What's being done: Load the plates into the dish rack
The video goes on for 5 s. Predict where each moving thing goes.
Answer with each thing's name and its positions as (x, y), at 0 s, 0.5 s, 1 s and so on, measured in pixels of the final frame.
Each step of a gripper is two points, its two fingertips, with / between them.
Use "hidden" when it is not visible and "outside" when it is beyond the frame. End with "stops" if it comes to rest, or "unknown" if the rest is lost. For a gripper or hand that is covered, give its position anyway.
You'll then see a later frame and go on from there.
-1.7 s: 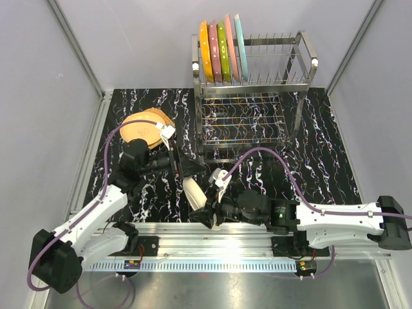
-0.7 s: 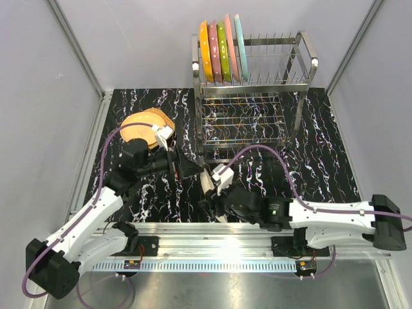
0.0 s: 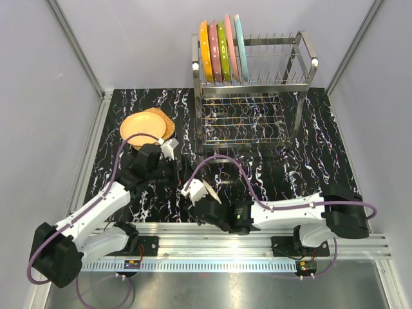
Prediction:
cream round plate: (214, 199) (215, 200) (216, 202) (217, 203) (216, 200) (218, 199) (219, 199) (221, 201) (221, 202) (235, 144) (257, 79)
robot's left gripper: (187, 183)/(202, 181) (193, 190)/(196, 190) (195, 195)/(197, 195) (198, 193)/(199, 193) (199, 190)/(200, 190) (200, 188)/(201, 188) (201, 186)/(206, 187) (196, 168)/(212, 172) (167, 142)/(185, 148) (151, 158)/(172, 162) (146, 158)/(169, 160)
robot's right gripper: (192, 210)/(200, 201) (193, 212)/(200, 202) (192, 209)/(202, 197) (194, 210)/(207, 196) (203, 214)/(217, 200) (208, 213)/(216, 206) (211, 211)/(214, 208) (210, 211)/(212, 208) (214, 209)/(217, 207) (222, 167)/(226, 165) (245, 85)/(249, 84)

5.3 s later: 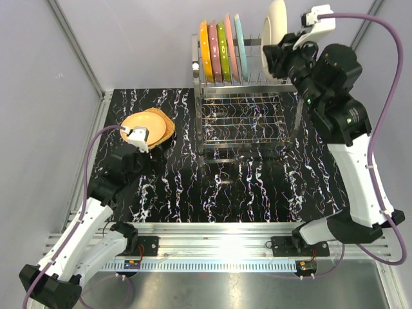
cream round plate: (275, 39) (261, 28) (255, 35) (254, 45) stops
robot's right gripper: (266, 46)/(271, 45) (255, 30)/(259, 29) (248, 36)/(252, 35) (247, 46)/(251, 46) (243, 48)/(256, 46) (243, 46)/(258, 44) (250, 36)/(265, 33) (250, 41)/(263, 39) (248, 46)/(259, 45) (248, 48)/(265, 46) (268, 96)/(286, 93)

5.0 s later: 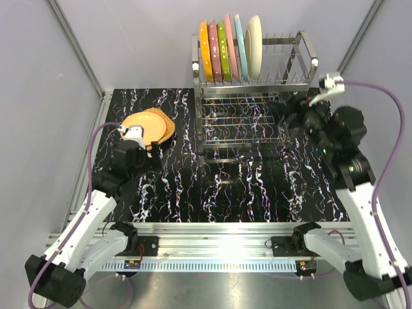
pale orange round plate: (143, 129) (143, 129) (143, 129) (143, 129) (149, 132) (169, 152) (189, 171) (198, 181) (201, 184) (207, 185) (214, 184)
robot's left gripper: (135, 159)/(158, 157) (124, 157)/(143, 147) (122, 152)/(139, 139) (128, 145)/(130, 143) (126, 136)/(126, 136) (139, 144)/(139, 144) (166, 168)/(166, 168) (176, 169)/(176, 169) (178, 174)/(178, 174) (184, 174)/(184, 174) (192, 171)/(194, 171)
robot's right gripper: (270, 101)/(288, 98) (274, 138)/(289, 138) (265, 154)/(279, 152) (262, 157)/(274, 155) (260, 158)/(272, 157) (256, 164)/(265, 160) (224, 190)/(237, 179) (198, 210)/(216, 191) (192, 211)/(207, 193) (203, 200)/(213, 183) (208, 197)/(212, 187)

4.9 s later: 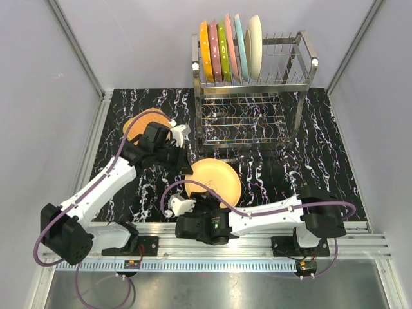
pale orange round plate: (213, 184) (220, 180) (235, 172) (250, 154) (267, 118) (282, 79) (290, 52) (293, 30) (281, 28) (275, 32) (272, 37)
robot's left gripper: (191, 172)/(192, 172) (189, 171)/(201, 175) (174, 143)/(193, 146) (178, 138)/(196, 141) (188, 128)/(208, 132) (186, 123)/(206, 126) (182, 123)/(201, 124) (174, 123)/(194, 124) (151, 137)/(174, 141) (147, 135)/(170, 139) (146, 135)/(170, 139)
robot's right gripper: (208, 198)/(212, 189) (209, 195)/(215, 185) (211, 195)/(220, 186) (231, 168)/(242, 162) (248, 127)/(261, 122) (268, 80)/(282, 75) (276, 62)/(288, 59) (280, 28)/(291, 25) (265, 33)/(274, 31) (261, 35)/(268, 33) (259, 37)/(267, 35)

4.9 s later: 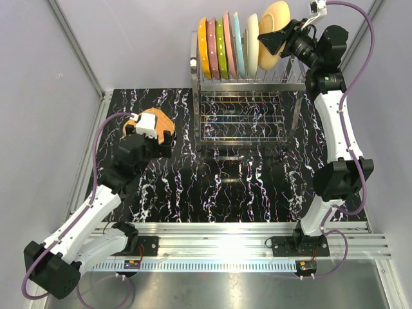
pale orange round plate: (274, 35) (267, 46) stops
robot's left gripper: (146, 135)/(170, 139) (146, 135)/(170, 139) (146, 135)/(170, 139) (144, 135)/(168, 138) (134, 135)/(159, 135) (136, 150)/(155, 142) (145, 156)/(156, 142) (149, 153)/(154, 137) (148, 154)/(151, 139) (144, 155)/(146, 145) (145, 150)/(145, 148)
robot's right gripper: (260, 37)/(267, 35) (256, 41)/(269, 39) (256, 44)/(271, 41) (262, 42)/(278, 38) (273, 92)/(291, 84) (273, 143)/(285, 136) (268, 158)/(279, 153) (268, 164)/(279, 158) stops

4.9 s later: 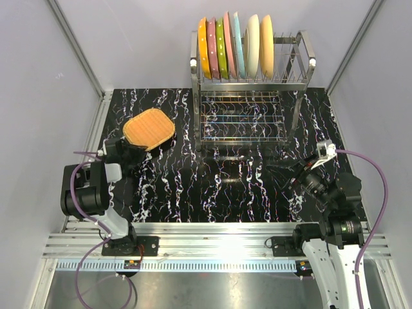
square woven plate: (149, 129) (150, 131) (153, 134) (160, 145) (169, 159) (177, 171) (178, 171) (179, 171) (178, 170) (174, 171) (191, 169)
robot's left gripper: (145, 151)/(146, 147) (142, 151)/(143, 149) (137, 142)/(138, 141) (140, 145)/(140, 144) (150, 163)/(151, 162) (156, 170)/(157, 169) (156, 169)/(157, 169) (158, 169)/(159, 168) (158, 166)/(159, 166) (156, 158)/(164, 152) (144, 131)/(158, 125)
robot's right gripper: (268, 165)/(278, 160) (268, 165)/(278, 160) (266, 164)/(275, 159) (260, 156)/(269, 152) (222, 174)/(234, 165) (193, 206)/(205, 185) (189, 209)/(198, 188) (183, 200)/(190, 184) (187, 190)/(188, 188) (185, 192)/(186, 190) (205, 183)/(206, 182)

